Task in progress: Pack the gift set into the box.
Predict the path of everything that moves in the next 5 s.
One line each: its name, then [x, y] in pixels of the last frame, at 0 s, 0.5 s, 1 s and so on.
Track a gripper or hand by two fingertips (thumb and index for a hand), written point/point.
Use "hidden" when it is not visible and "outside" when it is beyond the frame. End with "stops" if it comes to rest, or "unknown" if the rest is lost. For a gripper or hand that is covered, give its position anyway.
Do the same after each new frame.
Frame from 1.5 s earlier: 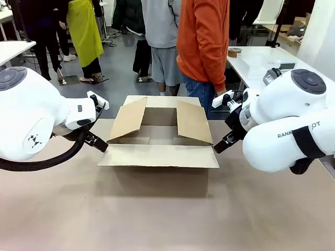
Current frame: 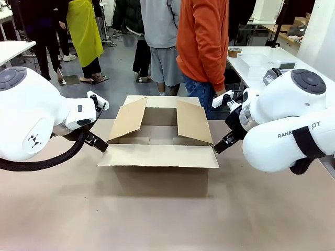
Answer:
grey zippered pouch: [275, 80] [275, 80] [275, 80] [275, 80] [275, 80] [275, 81] [275, 58] hidden hidden hidden hidden
hand on the left: [225, 98]/[220, 100] [223, 98]/[218, 100] [222, 99]/[216, 100] [230, 93]/[225, 96] [263, 69]/[264, 72] [278, 69]/[282, 70] [279, 50]/[286, 49] [262, 50]/[267, 48] [258, 52]/[261, 50] [263, 50]/[267, 49] [264, 54]/[269, 52]
robot's left gripper: [109, 150]/[92, 139] [109, 150]/[92, 139] [97, 140]/[79, 130] [40, 91]/[21, 93] outside outside outside [65, 42]/[56, 58] [86, 55]/[75, 65] [84, 51]/[73, 62] [84, 51]/[73, 62]
robot's right gripper: [236, 138]/[219, 150] [236, 138]/[219, 150] [246, 134]/[227, 145] [305, 118]/[284, 111] outside outside outside [262, 119]/[239, 112] [233, 128]/[207, 127] stops

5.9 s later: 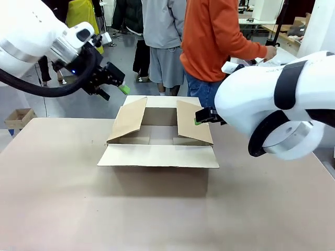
brown cardboard box: [159, 134] [159, 134] [159, 134] [159, 134] [159, 134] [157, 133] [154, 132] stops
robot's left gripper: [135, 95]/[117, 100] [140, 93]/[122, 97] [152, 99]/[131, 100] [157, 107]/[136, 107] [153, 114]/[131, 112] [146, 116]/[124, 112] [138, 105]/[115, 102] [123, 98]/[99, 98] [110, 102]/[88, 107] [105, 110]/[86, 116] [106, 106]/[86, 112]
robot's right gripper: [224, 123]/[200, 121] [213, 121]/[190, 119] [203, 115]/[183, 111] [202, 114]/[182, 110] [203, 114]/[182, 110] [203, 114]/[182, 110] [203, 114]/[182, 110] [203, 114]/[182, 110] [203, 114]/[182, 110] [203, 114]/[182, 110] [200, 127]/[180, 126]

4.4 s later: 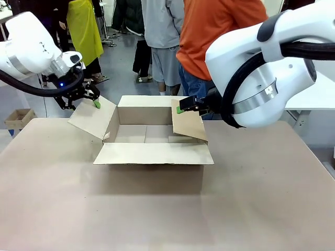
brown cardboard box: [151, 131] [151, 131] [160, 134] [160, 134] [160, 134] [160, 134] [160, 134] [160, 134] [162, 133] stops
grey zippered pouch: hidden hidden hidden [250, 62] hidden hidden hidden hidden hidden hidden [238, 58]
white plastic basket: hidden hidden hidden [254, 65] hidden hidden hidden [251, 63] hidden hidden [235, 64]
hand on the left: outside outside outside outside outside outside outside outside [239, 46]/[237, 54] [231, 49]/[232, 58] [221, 54]/[225, 63]
hand on the right: outside outside outside outside outside outside outside outside [242, 36]/[248, 39] [242, 41]/[248, 44] [241, 48]/[248, 52]
robot's right gripper: [203, 114]/[182, 110] [201, 119]/[181, 117] [215, 110]/[192, 112] [203, 92]/[179, 94] [198, 106]/[176, 115] [193, 109]/[173, 119] [203, 109]/[184, 120] [223, 96]/[200, 104] [239, 104]/[215, 102] [245, 116]/[225, 108] [245, 114]/[224, 107]

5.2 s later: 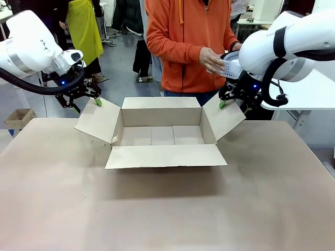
grey zippered pouch: [237, 59] [231, 59] [206, 62] [188, 87] [171, 112] [165, 125] stops
white plastic basket: [235, 65] [231, 65] [203, 68] [186, 93] [169, 118] [162, 130] stops
white digital clock: [243, 66] [234, 67] [194, 72] [176, 100] [158, 128] [152, 141] stops
hand on the left: [221, 55]/[225, 64] [210, 55]/[212, 64] [175, 55]/[172, 66] [156, 80]/[150, 91] [136, 106]/[128, 116] [139, 106]/[133, 113] [159, 78]/[160, 83] outside outside [108, 99]/[114, 105] [130, 102]/[128, 112]
hand on the right: [241, 49]/[248, 53] [240, 49]/[246, 54] [232, 55]/[236, 62] [217, 81]/[221, 88] [201, 107]/[207, 114] [190, 105]/[192, 111] [182, 80]/[178, 84] [193, 95]/[192, 99] [204, 110]/[207, 114] [213, 100]/[213, 109] [187, 85]/[186, 98]
robot's left gripper: [106, 106]/[86, 113] [106, 106]/[86, 113] [106, 106]/[86, 113] [106, 106]/[86, 113] [106, 106]/[86, 113] [106, 106]/[86, 113] [106, 106]/[86, 113] [78, 81]/[70, 94] [42, 100]/[52, 119] [35, 91]/[46, 109] [36, 93]/[47, 112]
robot's right gripper: [245, 114]/[224, 107] [245, 114]/[224, 107] [245, 114]/[224, 107] [245, 114]/[224, 107] [245, 114]/[224, 107] [245, 114]/[224, 107] [245, 114]/[224, 107] [246, 100]/[227, 88] [246, 100]/[227, 88] [247, 89]/[231, 73] [274, 99]/[265, 79]

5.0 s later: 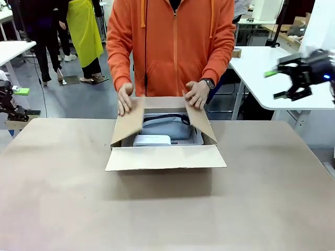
brown cardboard box: [164, 134] [164, 134] [164, 136] [164, 138] [164, 138] [163, 141] [162, 150] stops
hand on the left: [130, 102]/[128, 112] [135, 97]/[136, 116] [118, 111]/[121, 126] [107, 136]/[106, 159] [130, 124]/[131, 138] [140, 126]/[132, 144] [144, 115]/[128, 128] [143, 113]/[126, 125] stops
hand on the right: [187, 85]/[186, 98] [194, 99]/[192, 107] [193, 107]/[204, 114] [188, 109]/[199, 109] [169, 110]/[176, 111] [167, 116]/[177, 120] [184, 132]/[196, 143] [184, 121]/[195, 134] [183, 114]/[193, 127] stops
robot's left gripper: [36, 93]/[47, 112] [36, 93]/[47, 112] [36, 93]/[47, 112] [36, 93]/[47, 112] [36, 93]/[47, 112] [36, 93]/[47, 112] [36, 93]/[47, 112] [41, 95]/[51, 111] [107, 108]/[111, 108] [108, 109]/[111, 108] [132, 112]/[134, 104]
robot's right gripper: [274, 99]/[265, 79] [301, 105]/[304, 81] [299, 96]/[303, 71] [300, 97]/[303, 71] [300, 97]/[303, 71] [300, 97]/[303, 71] [300, 97]/[303, 71] [290, 96]/[294, 71] [209, 113]/[212, 102] [209, 114]/[212, 105] [187, 101]/[188, 111]

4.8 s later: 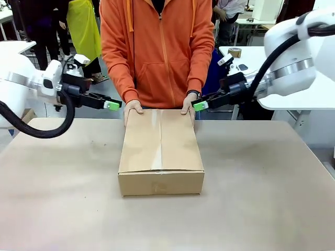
brown tape roll: [234, 52] [234, 52] [234, 52] [234, 52] [234, 52] [234, 52] [234, 52] [234, 52] [234, 52] [226, 55] [205, 63]
hand on the left: [142, 113]/[126, 125] [142, 113]/[126, 124] [142, 113]/[127, 124] [142, 113]/[127, 124] [142, 113]/[127, 124] [142, 113]/[127, 123] [147, 110]/[137, 118] [153, 109]/[147, 114] outside [186, 102]/[181, 105] [174, 92]/[170, 95]
hand on the right: [183, 113]/[193, 125] [183, 113]/[193, 125] [183, 113]/[193, 125] [183, 113]/[193, 125] [183, 113]/[193, 124] [183, 113]/[193, 123] [185, 112]/[192, 119] [194, 106]/[199, 110] [217, 78]/[221, 77] [222, 55]/[226, 52] [200, 58]/[205, 60]
robot's left gripper: [124, 109]/[128, 105] [143, 127]/[146, 113] [151, 136]/[154, 120] [153, 141]/[154, 125] [147, 139]/[148, 124] stops
robot's right gripper: [194, 105]/[196, 108] [178, 110]/[180, 123] [174, 122]/[176, 132] [174, 126]/[177, 137] [180, 125]/[183, 138] stops

